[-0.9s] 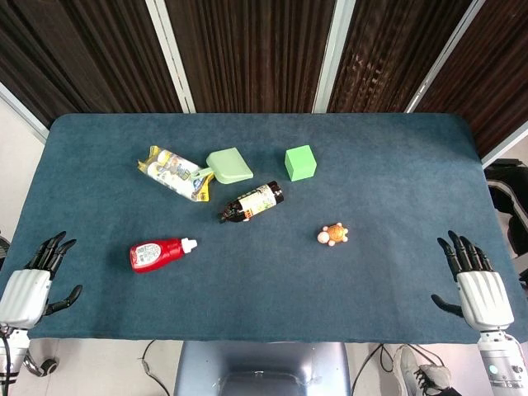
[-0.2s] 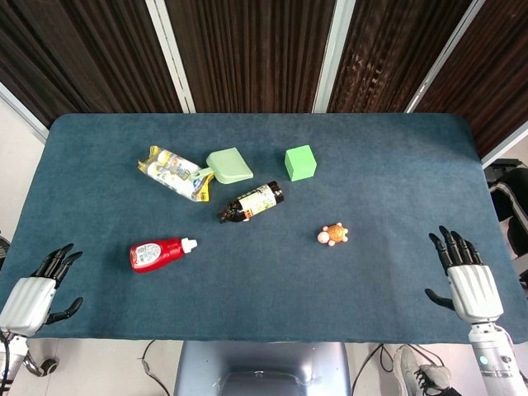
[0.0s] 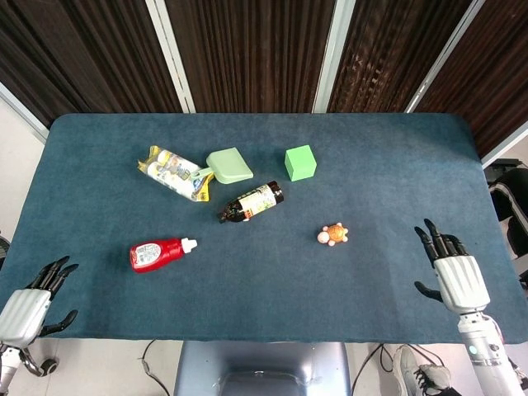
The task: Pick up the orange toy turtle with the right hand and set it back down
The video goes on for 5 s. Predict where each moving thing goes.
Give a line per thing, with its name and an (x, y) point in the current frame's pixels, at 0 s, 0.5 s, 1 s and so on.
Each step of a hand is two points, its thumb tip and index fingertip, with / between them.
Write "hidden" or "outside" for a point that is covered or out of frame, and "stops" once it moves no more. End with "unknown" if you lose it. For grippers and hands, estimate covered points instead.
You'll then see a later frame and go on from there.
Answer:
left robot hand: (76, 311)/(78, 265) (73, 320)/(73, 273) (71, 319)/(70, 273) (69, 320)/(68, 274) (67, 321)/(64, 275) (67, 320)/(64, 274) (69, 320)/(66, 274) (71, 319)/(69, 273) (72, 321)/(69, 275) stops
right robot hand: (415, 283)/(415, 228) (375, 257)/(370, 229) (355, 243)/(350, 216) (340, 245)/(336, 219) (332, 246)/(328, 225) (333, 243)/(337, 232) (337, 241)/(339, 226) (344, 242)/(339, 213) (344, 240)/(341, 220) (341, 240)/(341, 227) (338, 238)/(343, 234)

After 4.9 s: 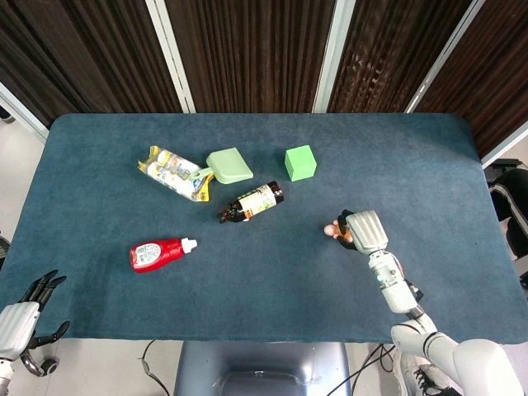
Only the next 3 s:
left robot hand: (68, 322)/(66, 276) (68, 322)/(67, 277) (68, 323)/(66, 278) (67, 323)/(66, 278) (69, 322)/(67, 276) (68, 317)/(67, 271) (67, 311)/(65, 264)
right robot hand: (338, 238)/(343, 233) (337, 238)/(344, 235) (340, 243)/(340, 217) (345, 251)/(338, 203) (388, 282)/(382, 230) (432, 313)/(428, 257) (435, 309)/(437, 255)

